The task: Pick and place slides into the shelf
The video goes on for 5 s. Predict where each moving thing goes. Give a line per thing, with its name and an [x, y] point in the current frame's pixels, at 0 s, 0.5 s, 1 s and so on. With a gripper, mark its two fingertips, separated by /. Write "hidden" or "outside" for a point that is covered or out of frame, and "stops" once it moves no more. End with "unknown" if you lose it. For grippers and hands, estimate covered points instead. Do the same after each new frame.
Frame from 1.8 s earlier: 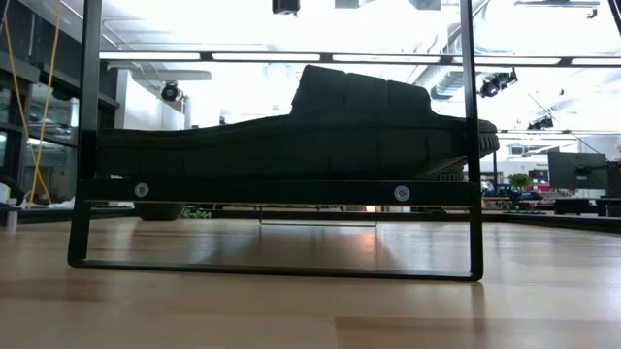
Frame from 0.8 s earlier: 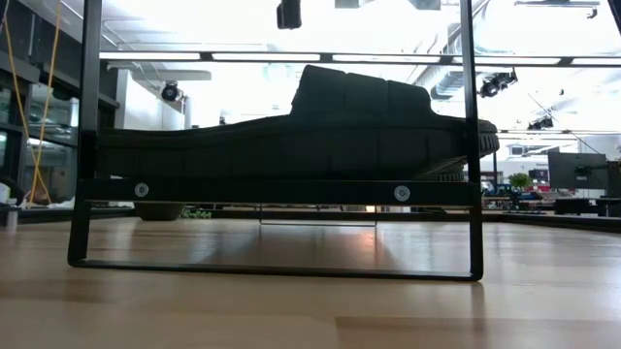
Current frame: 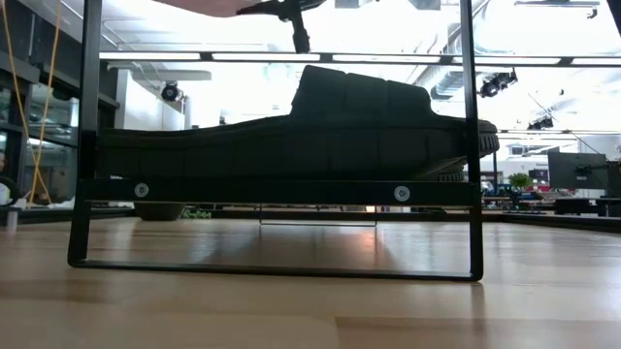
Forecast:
pink slide sandal: [209, 0] [202, 0] [199, 0] [233, 1] [299, 3] [334, 9] [345, 33] [346, 72] [331, 104] [327, 114] [328, 125]
robot's right gripper: [237, 1]/[238, 6] outside/[246, 1] [260, 6]/[262, 10] [296, 10]/[299, 15] [363, 2]/[365, 6] outside [403, 43]/[404, 48] [407, 79]/[408, 84] [377, 114]/[378, 119] [356, 127]/[358, 132] [363, 127]/[365, 132]

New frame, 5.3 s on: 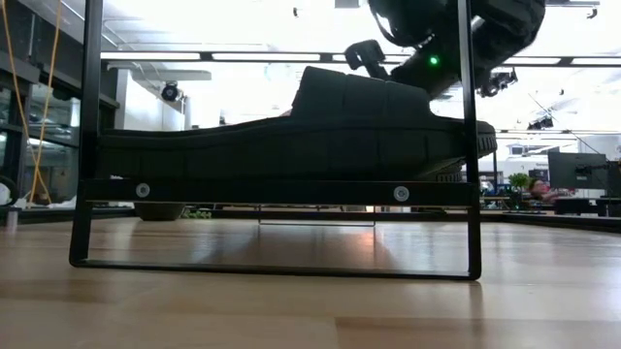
robot's right gripper: [358, 122]/[360, 126] [349, 120]/[353, 125] [342, 122]/[347, 131] [343, 143]/[359, 163] [350, 134]/[371, 156] [370, 149]/[400, 168] [360, 126]/[390, 150] [364, 139]/[395, 160] [365, 167]/[387, 181] [376, 173]/[376, 174] [392, 175]/[392, 175]

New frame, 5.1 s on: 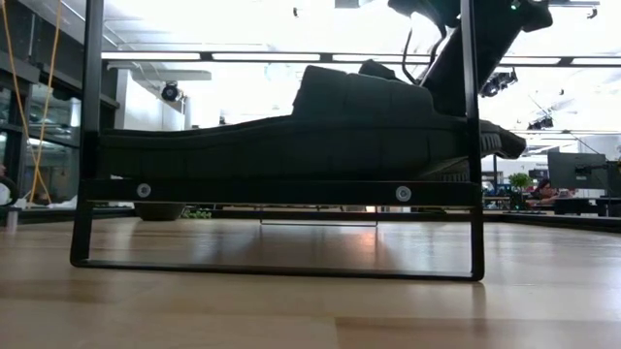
robot's right gripper: [396, 175]/[396, 175] [401, 179]/[401, 179] [411, 181]/[411, 181] [406, 178]/[408, 179] [397, 146]/[421, 160] [406, 71]/[424, 88] [426, 42]/[442, 62] outside outside outside outside

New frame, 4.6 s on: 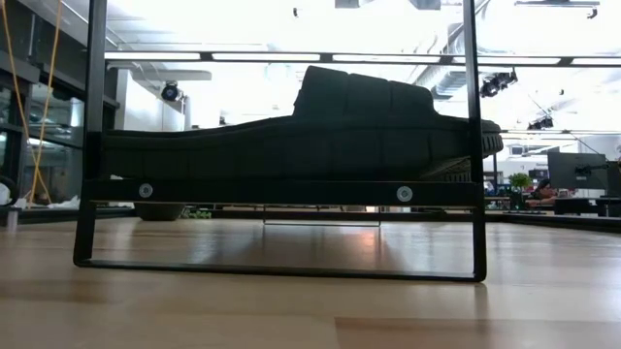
robot's left gripper: outside outside outside outside outside outside outside [147, 23]/outside [147, 25]/[141, 2] [147, 26]/[141, 2] [146, 33]/[140, 9]
robot's right gripper: outside outside outside outside outside outside outside outside/[485, 2] outside/[473, 24] [473, 14]/[467, 38] [471, 22]/[464, 47]

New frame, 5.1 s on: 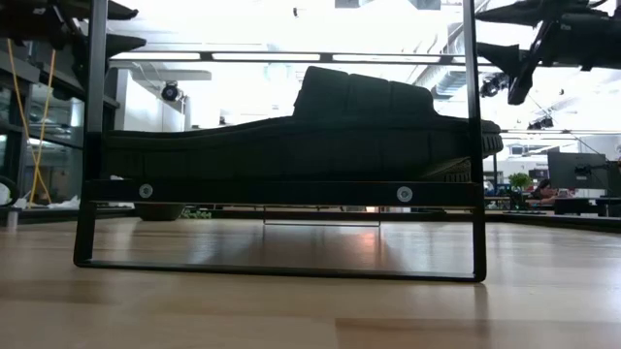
robot's left gripper: [145, 31]/[139, 7] [148, 17]/outside [158, 14]/outside [161, 42]/[149, 22] [161, 71]/[150, 53] [161, 69]/[150, 55] [162, 82]/[149, 68] stops
robot's right gripper: [471, 21]/[464, 46] [486, 12]/[471, 38] outside/[477, 23] outside/[478, 25] [496, 49]/[477, 71] [510, 106]/[491, 125] [515, 119]/[496, 137] [512, 116]/[498, 140] stops

